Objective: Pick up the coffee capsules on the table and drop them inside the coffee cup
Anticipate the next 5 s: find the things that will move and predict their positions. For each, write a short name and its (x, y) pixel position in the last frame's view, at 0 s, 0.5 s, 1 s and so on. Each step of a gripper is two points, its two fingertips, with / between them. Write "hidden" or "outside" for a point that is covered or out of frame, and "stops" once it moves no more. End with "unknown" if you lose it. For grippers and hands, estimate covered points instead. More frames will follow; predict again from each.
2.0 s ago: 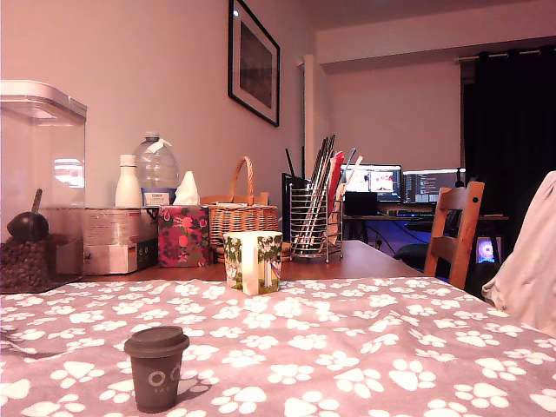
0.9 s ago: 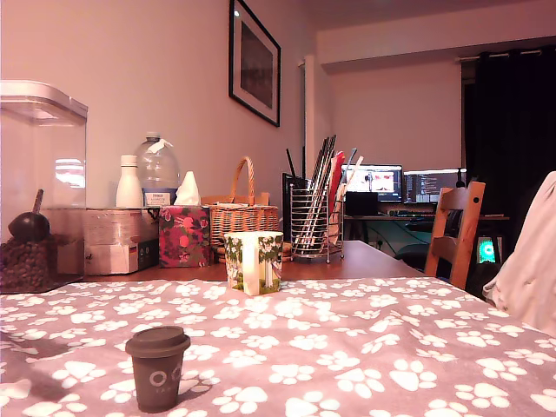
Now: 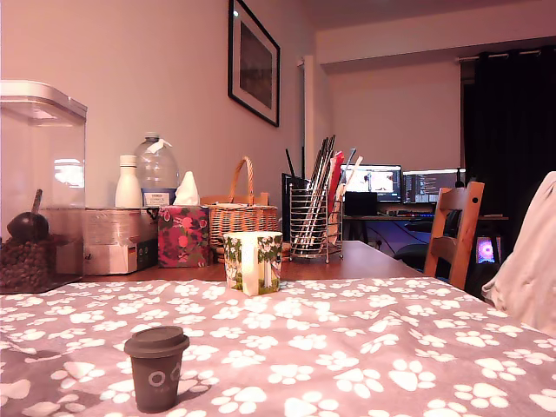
gripper: outside outside outside/(13, 241) (5, 264)/(22, 253) (37, 320)/(58, 328) (84, 318)/(115, 325) (86, 371)/(119, 388) (121, 342)/(157, 360) (124, 346)/(156, 368) (145, 355)/(174, 380) (151, 363)/(164, 375)

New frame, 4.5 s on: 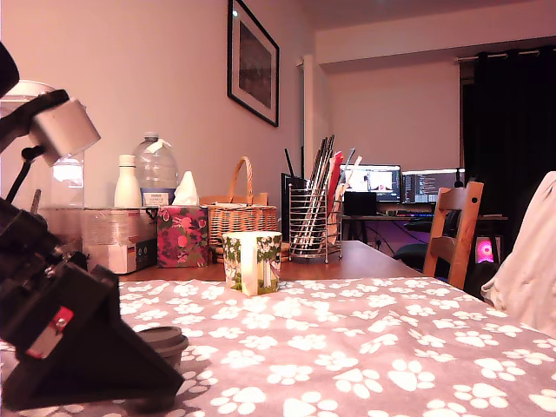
dark brown coffee capsule: (156, 368) (160, 365) (164, 362) (169, 343) (169, 271) (136, 228) (122, 215) (135, 179) (175, 175) (203, 177) (229, 182)
gripper: (145, 353)/(176, 379) (150, 363)/(164, 375) (151, 363)/(164, 374) (157, 343)/(170, 352) (161, 276)/(176, 278) (123, 227)/(139, 226) (113, 219)/(129, 216) (126, 190)/(142, 186) (167, 179)/(181, 176) (198, 182)/(212, 179) (225, 186)/(238, 184)

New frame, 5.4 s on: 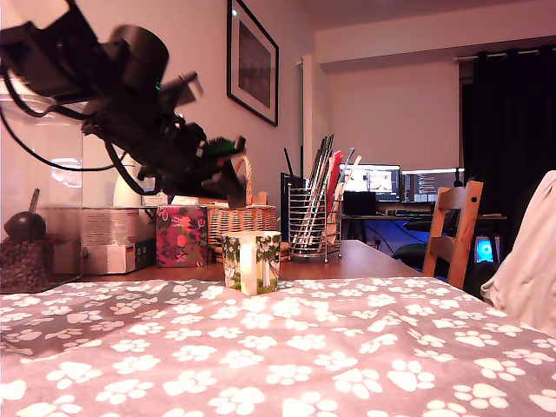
dark brown coffee capsule: (233, 193) (237, 203) (240, 213) (243, 222) hidden hidden hidden hidden hidden hidden hidden
gripper: (230, 196)/(243, 193) (237, 214)/(250, 212) (239, 230)/(251, 227) (238, 230)/(251, 228) (232, 230)/(260, 225) (257, 210)/(262, 208) (257, 154)/(257, 154) (251, 160)/(252, 160) (199, 139)/(199, 139) (134, 170)/(134, 170) (98, 192)/(98, 192)

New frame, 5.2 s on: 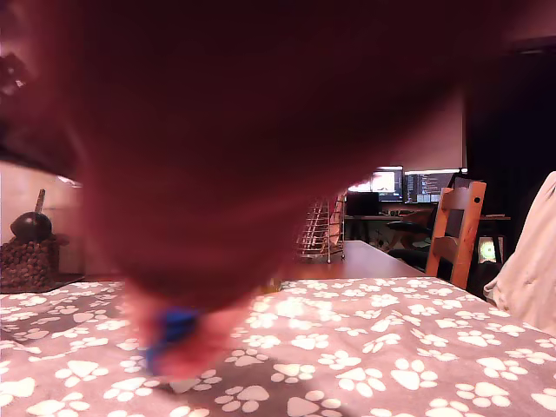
blue coffee capsule: (171, 341) (121, 352) (108, 350) (95, 349) (94, 348) stops
gripper: (81, 175)/(82, 175) (49, 146)/(49, 146) (34, 106)/(34, 105) (63, 149)/(63, 149) (80, 198)/(80, 198) (83, 219)/(83, 219) (71, 229)/(86, 221) (78, 243)/(118, 232) (80, 287)/(121, 284) (91, 336)/(133, 338) (88, 336)/(128, 344)

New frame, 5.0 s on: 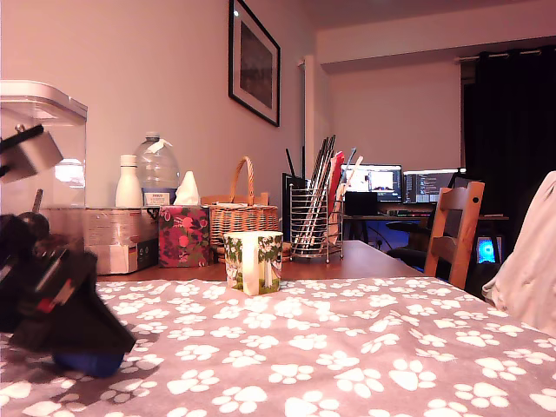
blue coffee capsule: (89, 348) (89, 347) (89, 347) (111, 316) (154, 251) (162, 190) (162, 190) hidden hidden hidden hidden
gripper: (89, 334)/(130, 341) (78, 355)/(115, 370) (84, 356)/(110, 366) (116, 309)/(142, 316) (152, 242)/(178, 244) (148, 195)/(174, 195) (159, 174)/(184, 173) (207, 173)/(230, 172) (232, 196)/(254, 193) (237, 222)/(258, 219) (232, 225)/(260, 220)

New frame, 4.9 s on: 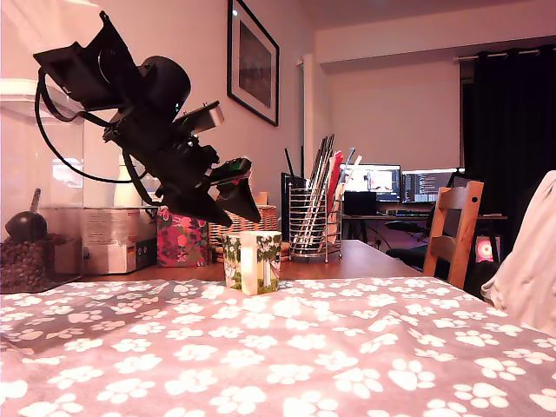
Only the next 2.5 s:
gripper: (232, 224)/(260, 220) (241, 218)/(261, 213) (241, 125)/(242, 125) (197, 141)/(197, 141) (125, 140)/(125, 140) (43, 135)/(43, 135)

